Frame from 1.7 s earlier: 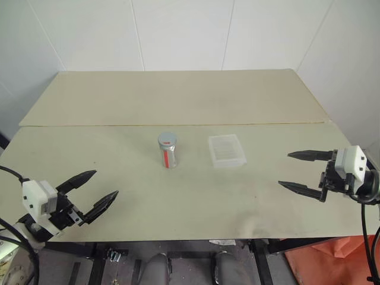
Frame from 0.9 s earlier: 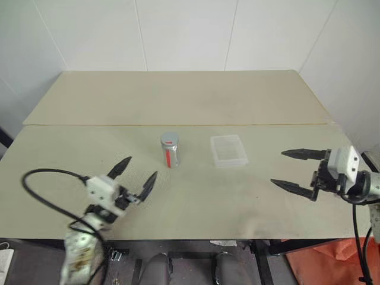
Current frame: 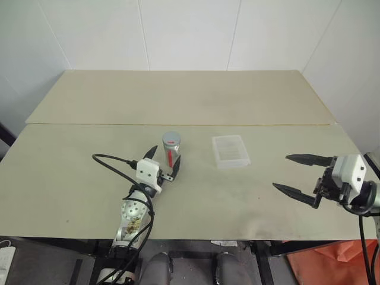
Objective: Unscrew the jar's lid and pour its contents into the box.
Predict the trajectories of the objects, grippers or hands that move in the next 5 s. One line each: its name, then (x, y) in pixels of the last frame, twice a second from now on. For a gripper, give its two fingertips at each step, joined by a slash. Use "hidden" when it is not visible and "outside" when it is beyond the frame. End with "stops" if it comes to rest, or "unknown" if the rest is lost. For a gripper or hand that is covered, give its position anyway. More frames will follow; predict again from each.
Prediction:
silver jar with red stripe: (172, 152) (172, 151) (172, 149) (174, 144) (181, 141) (194, 149) (198, 150) (198, 150) (203, 153) (206, 155) (207, 155)
gray lid with red mark: (172, 139) (172, 138) (172, 136) (173, 131) (181, 127) (195, 134) (199, 135) (199, 135) (204, 138) (208, 141) (209, 141)
left gripper: (158, 145)/(180, 155) (161, 144)/(180, 150) (164, 143)/(180, 145) (166, 137)/(183, 139) (173, 134)/(191, 137) (186, 140)/(203, 145) (189, 141)/(207, 148) (189, 140)/(207, 148) (195, 144)/(213, 153) (199, 147)/(217, 155) (200, 146)/(218, 154)
right gripper: (285, 157)/(272, 183) (287, 156)/(274, 183) (290, 156)/(276, 182) (280, 145)/(263, 169) (239, 127)/(219, 148) (203, 123)/(183, 143) (203, 121)/(182, 138) (201, 125)/(185, 137) (199, 128)/(194, 145) (203, 128)/(201, 148) (213, 121)/(205, 144)

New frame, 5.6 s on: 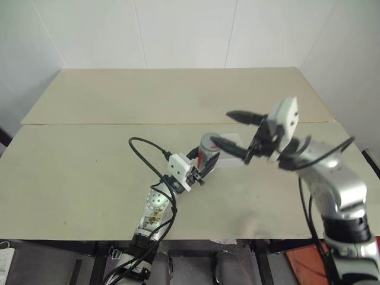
silver jar with red stripe: (208, 154) (208, 154) (208, 154) (209, 154) (211, 156) (210, 156) (211, 157) (213, 158) (215, 159) stops
gray lid with red mark: (211, 142) (211, 142) (211, 142) (211, 142) (215, 144) (212, 142) (213, 144) (215, 146) (218, 147) stops
left gripper: (201, 146)/(220, 153) (201, 146)/(220, 153) (201, 146)/(220, 153) (201, 146)/(220, 154) (204, 148)/(222, 157) (203, 148)/(221, 157) (204, 149)/(222, 158) (206, 150)/(223, 159) (208, 151)/(225, 161) stops
right gripper: (226, 113)/(210, 138) (217, 126)/(193, 143) (216, 127)/(192, 142) (215, 131)/(196, 142) (215, 133)/(200, 147) (204, 133)/(203, 152) (206, 131)/(205, 153) (213, 128)/(206, 154) (216, 131)/(201, 156) (219, 130)/(201, 152) (225, 131)/(206, 151)

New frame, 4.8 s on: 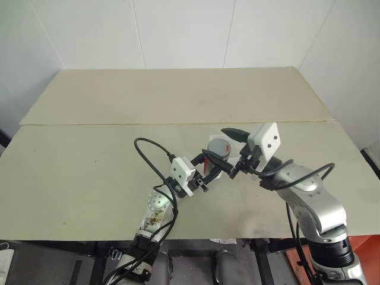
right gripper: (221, 130)/(202, 150) (234, 132)/(215, 152) (248, 131)/(228, 150) (217, 125)/(199, 147) (215, 129)/(197, 149) (227, 131)/(208, 150) (249, 135)/(230, 153) (240, 135)/(223, 157) (224, 129)/(207, 150) (223, 130)/(207, 151) (227, 132)/(211, 154)

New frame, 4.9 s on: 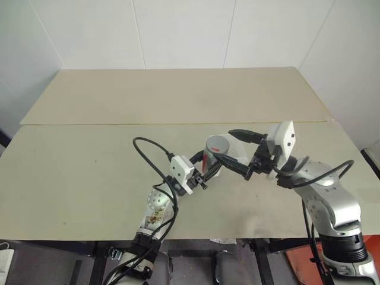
silver jar with red stripe: (215, 157) (215, 157) (215, 157) (214, 157) (211, 155) (205, 149) (194, 132) (216, 117) (235, 127) (229, 104) (202, 97)
gray lid with red mark: (218, 145) (218, 145) (224, 133) (230, 122) (270, 131) (275, 178) (276, 185) (283, 190) (283, 188) (280, 187) (279, 184)
left gripper: (207, 150)/(226, 158) (207, 150)/(226, 158) (207, 150)/(226, 158) (207, 150)/(226, 157) (204, 147)/(223, 155) (198, 141)/(216, 149) (188, 123)/(205, 132) (216, 109)/(218, 105) (242, 125)/(246, 129) (230, 104)/(238, 94) (195, 89)/(211, 96)
right gripper: (228, 132)/(212, 153) (222, 134)/(208, 157) (226, 124)/(215, 142) (229, 114)/(221, 127) (269, 125)/(258, 133) (278, 173)/(264, 182) (283, 149)/(262, 165) (276, 153)/(256, 169) (283, 160)/(261, 173) (289, 160)/(264, 173) (274, 156)/(252, 169)

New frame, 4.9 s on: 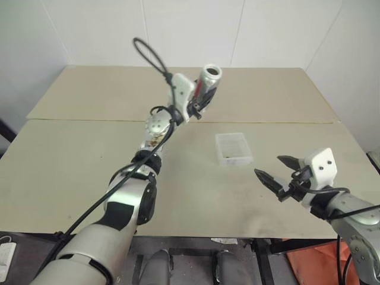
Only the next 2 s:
silver jar with red stripe: (207, 87) (180, 134) (186, 150) (184, 153) (183, 153)
left gripper: (201, 80)/(217, 87) (172, 129)/(189, 129) (179, 144)/(195, 147) (174, 144)/(194, 154) (145, 159)/(165, 176)
right gripper: (277, 157)/(254, 169) (262, 154)/(242, 167) (265, 157)/(245, 170) (265, 156)/(245, 168) (274, 157)/(256, 175)

